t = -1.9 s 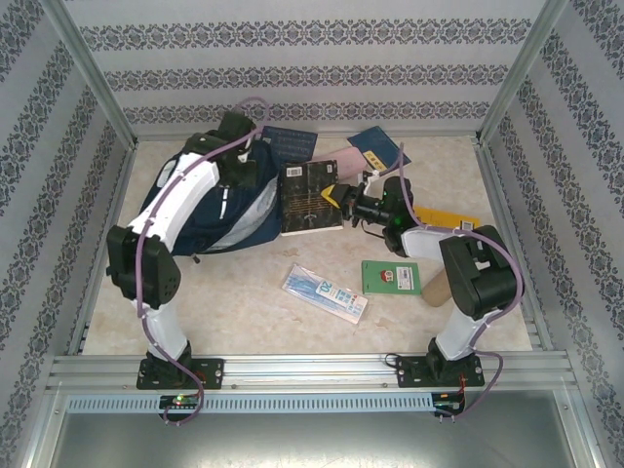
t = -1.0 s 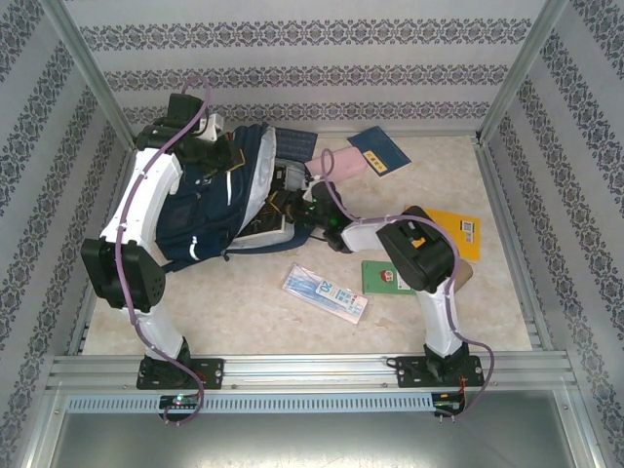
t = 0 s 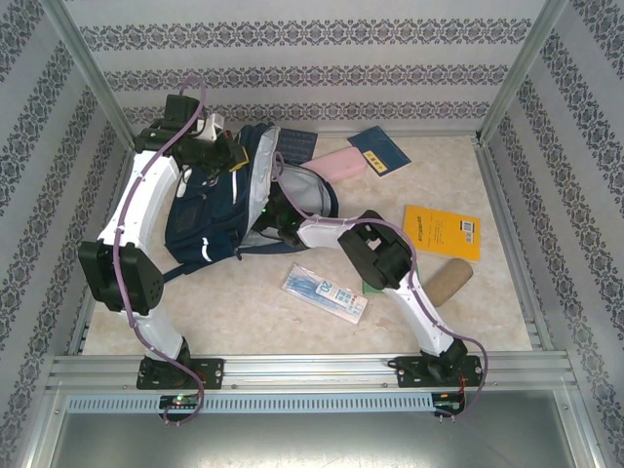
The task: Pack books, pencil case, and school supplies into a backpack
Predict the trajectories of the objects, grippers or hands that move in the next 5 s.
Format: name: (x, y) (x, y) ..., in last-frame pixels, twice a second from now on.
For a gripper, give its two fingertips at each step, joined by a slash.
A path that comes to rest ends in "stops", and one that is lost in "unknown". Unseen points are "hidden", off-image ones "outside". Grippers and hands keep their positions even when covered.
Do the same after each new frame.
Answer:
navy backpack: (237, 197) (226, 203) (225, 213) (224, 219) stops
yellow book: (442, 232) (442, 232) (442, 232) (440, 232) (437, 231) (424, 230) (408, 230) (395, 228) (392, 222) (390, 216) (392, 215)
robot's left gripper: (226, 161)/(227, 161) (219, 172)/(220, 172) (224, 191)/(224, 191) (217, 201)/(234, 194) (221, 201)/(242, 193) (244, 209)/(265, 203) (293, 194)/(314, 192) (334, 198)/(352, 196) (343, 201)/(359, 198) (332, 235)/(348, 234) (319, 221)/(337, 220)
robot's right gripper: (225, 197)/(240, 211) (256, 190)/(276, 206) (350, 196)/(377, 211) (412, 216)/(440, 235) (403, 208)/(429, 226) (347, 216)/(376, 225) (365, 223)/(394, 238) (388, 234)/(414, 254) (385, 232)/(411, 250) (385, 218)/(411, 235) (373, 202)/(385, 208)

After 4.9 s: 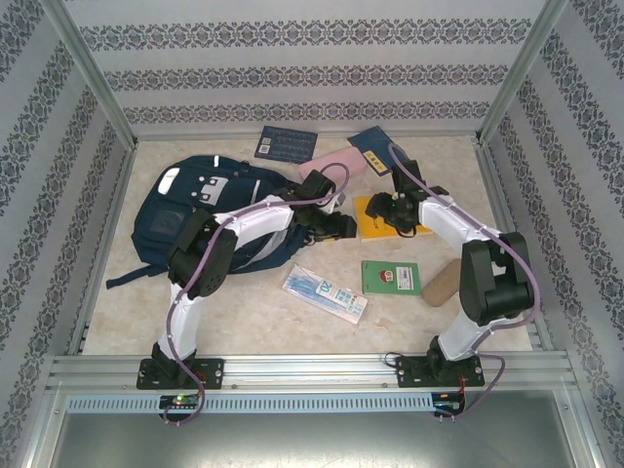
yellow book: (392, 215) (390, 215) (364, 218) (362, 219) (360, 221) (358, 226) (359, 229) (360, 229) (361, 227) (361, 221) (358, 214)
green notebook: (391, 278) (391, 278) (391, 278) (391, 278) (392, 279) (399, 284) (405, 287) stops
robot's left gripper: (322, 228)/(340, 227) (307, 206)/(325, 204) (297, 201)/(315, 198) (317, 191)/(334, 187) (313, 201)/(330, 199) (315, 212)/(330, 210) (317, 235)/(333, 233) (318, 226)/(334, 224) (325, 225)/(338, 217) (345, 218)/(353, 210) (342, 221)/(345, 218)
robot's right gripper: (375, 211)/(395, 221) (366, 200)/(368, 200) (333, 224)/(334, 224) (348, 218)/(361, 222) (374, 227)/(389, 237) (372, 226)/(386, 236) (372, 225)/(387, 234) (372, 227)/(387, 234) (372, 224)/(387, 231) (367, 221)/(381, 229) (367, 215)/(383, 228)

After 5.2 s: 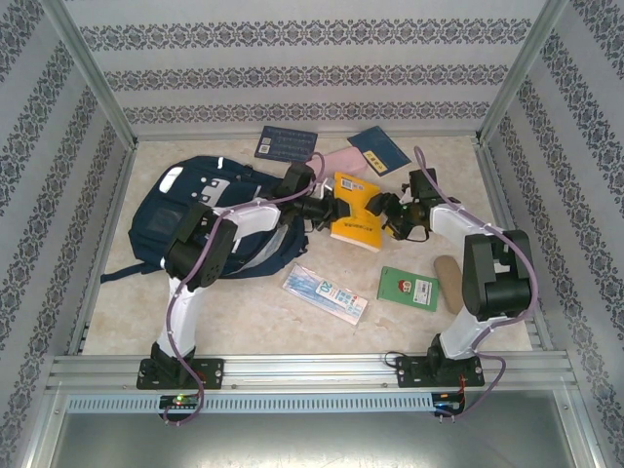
navy backpack: (217, 219) (217, 219) (217, 219) (217, 219) (217, 219) (219, 216) (223, 211) (228, 206) stops
yellow book: (357, 212) (356, 197) (358, 189) (352, 195) (345, 199) (329, 203) (293, 207) (265, 210) hidden hidden hidden
robot's left gripper: (342, 209)/(345, 206) (348, 185)/(349, 182) (335, 192)/(342, 185) (252, 198)/(269, 198) (234, 215)/(251, 221) (238, 211)/(239, 211) (228, 184)/(228, 184) (223, 175)/(223, 175) (226, 172)/(226, 172) stops
robot's right gripper: (368, 210)/(383, 227) (368, 184)/(372, 204) (368, 185)/(369, 189) (362, 189)/(363, 193) (355, 193)/(356, 197) (342, 199)/(343, 203) (304, 199)/(306, 203) (260, 199)/(262, 202) (223, 196)/(228, 202) (237, 202)/(243, 207) (224, 205)/(228, 208)

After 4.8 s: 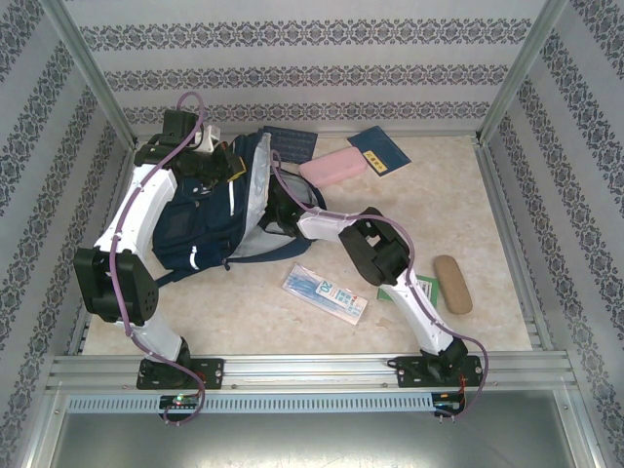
navy backpack: (230, 204) (229, 205) (221, 216) (219, 220) (212, 220) stops
blue book with yellow label: (379, 150) (379, 150) (379, 150) (379, 150) (380, 153) (387, 166) (390, 176) (392, 177) (392, 177) (384, 199) (353, 235)
robot's left gripper: (225, 170)/(225, 170) (221, 173)/(221, 173) (212, 196)/(212, 196) (208, 208)/(222, 203) (203, 204)/(224, 192) (202, 204)/(223, 191) (211, 209)/(232, 198) (219, 215)/(239, 205) (222, 214)/(242, 203) (230, 212)/(249, 201) (258, 212)/(277, 204)
robot's right gripper: (232, 206)/(235, 209) (238, 214)/(242, 218) (297, 202)/(303, 207) (366, 181)/(366, 181) (377, 160)/(378, 160) (385, 165)/(385, 165) (379, 208)/(380, 208) (377, 207)/(378, 208) (388, 187)/(388, 187) (373, 208)/(374, 208) (340, 248)/(340, 248)

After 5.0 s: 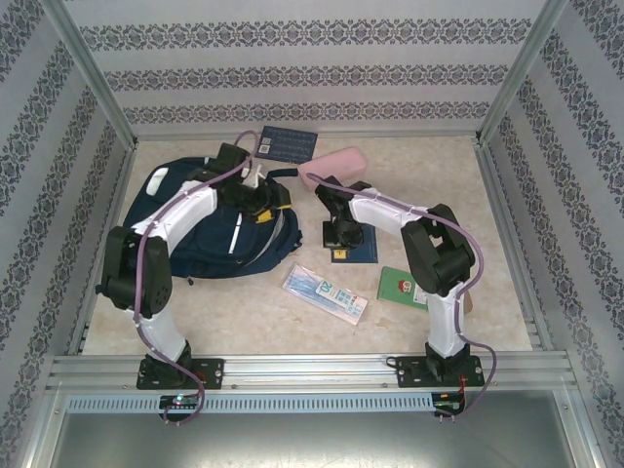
blue book with yellow label: (353, 235) (353, 235) (352, 235) (351, 234) (347, 232) (351, 230) (351, 224) (350, 217) (339, 210) (326, 204) hidden
robot's left gripper: (257, 212)/(276, 204) (302, 224)/(310, 222) (311, 229)/(318, 229) (313, 232)/(315, 232) (307, 233)/(309, 233) (312, 235)/(314, 235) (293, 209)/(305, 210) (238, 201)/(254, 205) (237, 209)/(241, 211) (233, 196)/(234, 196) (211, 173)/(211, 173)
robot's right gripper: (340, 248)/(341, 248) (359, 226)/(368, 229) (367, 229)/(378, 233) (363, 231)/(373, 236) (356, 220)/(362, 225) (350, 231)/(353, 234) (352, 228)/(354, 230) (351, 220)/(353, 222) (348, 219)/(350, 221) (332, 209)/(334, 211) (279, 193)/(280, 194)

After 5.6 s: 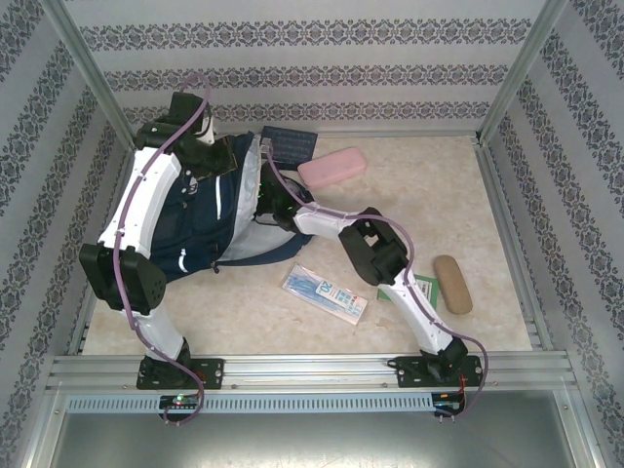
navy backpack: (221, 208) (222, 208) (222, 208) (220, 213) (215, 222) (208, 223) stops
pink pencil case: (332, 168) (332, 168) (332, 168) (332, 168) (332, 168) (332, 168) (332, 168) (332, 168) (332, 168) (332, 168) (358, 170)
robot's left gripper: (208, 167)/(209, 167) (210, 167)/(210, 167) (213, 169)/(213, 169) (206, 173)/(206, 173) (195, 196)/(202, 195) (215, 177)/(231, 173) (260, 151)/(273, 147) (273, 147)/(280, 139) (270, 155)/(276, 146) (267, 177)/(275, 169) (320, 184)/(329, 178)
robot's right gripper: (218, 196)/(221, 198) (233, 211)/(238, 215) (218, 208)/(218, 208) (231, 215)/(240, 221) (296, 199)/(310, 205) (323, 192)/(348, 203) (342, 180)/(368, 193) (346, 191)/(373, 205) (347, 195)/(373, 209) (340, 196)/(367, 210) (338, 201)/(365, 214)

